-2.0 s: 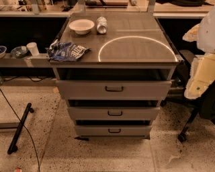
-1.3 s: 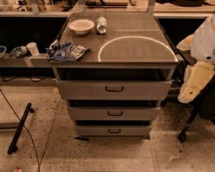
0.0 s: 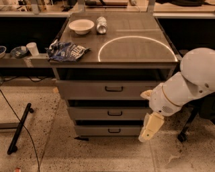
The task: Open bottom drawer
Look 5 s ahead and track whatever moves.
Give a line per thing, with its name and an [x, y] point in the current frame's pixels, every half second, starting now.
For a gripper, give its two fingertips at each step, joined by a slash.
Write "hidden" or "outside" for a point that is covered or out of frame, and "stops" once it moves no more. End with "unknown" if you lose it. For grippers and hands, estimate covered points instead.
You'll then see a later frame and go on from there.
white gripper with yellow fingers: [141, 95]/[141, 140] [141, 100]/[138, 147] [143, 98]/[138, 147] [139, 100]/[135, 148] [132, 104]/[129, 147] [127, 109]/[124, 148] [124, 111]/[122, 149] [126, 112]/[123, 148] [129, 117]/[127, 150] [130, 115]/[127, 149] [132, 117]/[130, 150]

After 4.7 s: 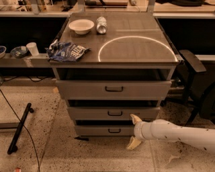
white gripper with yellow fingers: [131, 115]/[127, 148] [132, 118]/[131, 151] [133, 119]/[133, 151] [133, 120]/[135, 149] [134, 120]/[137, 148] [137, 123]/[140, 150] [136, 123]/[140, 149] [135, 123]/[138, 147] [135, 124]/[136, 141] [134, 128]/[135, 145] [133, 132]/[135, 149]

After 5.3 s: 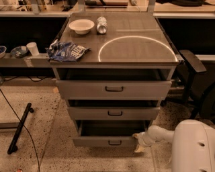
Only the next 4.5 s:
gray drawer with black handle: [113, 134] [113, 136] [114, 137] [114, 137] [114, 137] [114, 137] [114, 137] [114, 140] [114, 145] [114, 146]
white gripper with yellow fingers: [133, 135]/[135, 152] [136, 145]/[139, 161] [138, 150]/[142, 168] [134, 143]/[136, 158] [131, 137]/[134, 151] [131, 134]/[133, 148] [132, 139]/[133, 153] [134, 145]/[135, 157] [136, 156]/[138, 165] [136, 148]/[138, 167]

